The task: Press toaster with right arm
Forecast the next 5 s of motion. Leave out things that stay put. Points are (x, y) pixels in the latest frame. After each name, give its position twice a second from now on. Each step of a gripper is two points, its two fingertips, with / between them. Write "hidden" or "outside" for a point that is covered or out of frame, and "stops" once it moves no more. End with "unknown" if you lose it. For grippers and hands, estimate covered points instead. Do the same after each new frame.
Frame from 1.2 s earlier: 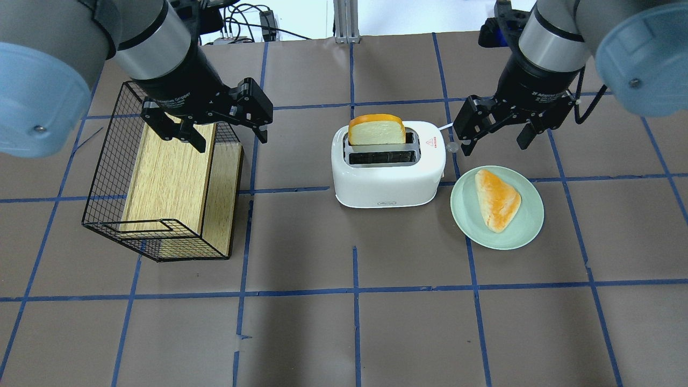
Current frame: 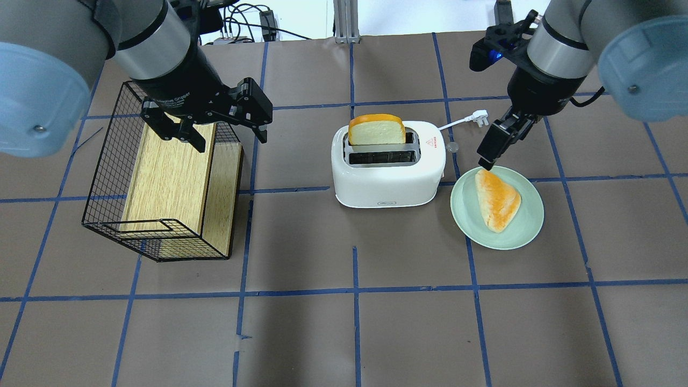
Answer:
right gripper: (485, 168)/(499, 138) (478, 161)/(488, 139) (471, 153)/(477, 141) (464, 146)/(467, 143) (454, 151)/(456, 147) (451, 155)/(454, 152) (450, 158)/(453, 155) (450, 158)/(453, 155) (454, 156)/(460, 149) (463, 155)/(482, 139) (473, 153)/(504, 129)

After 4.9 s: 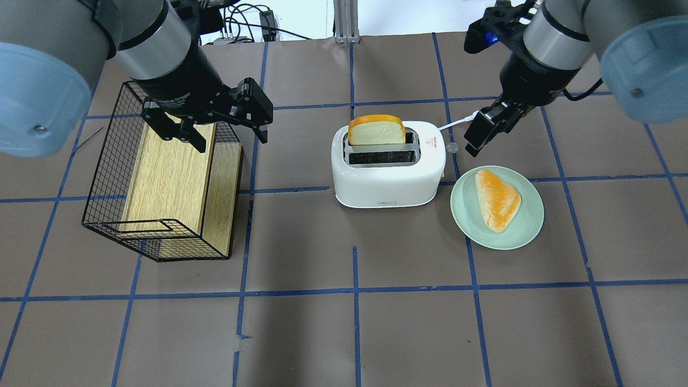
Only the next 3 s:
right gripper: (472, 155)/(501, 130) (481, 145)/(524, 124) (490, 137)/(545, 119) (493, 139)/(548, 121) (493, 140)/(548, 124) (490, 142)/(545, 127) (487, 144)/(543, 129)

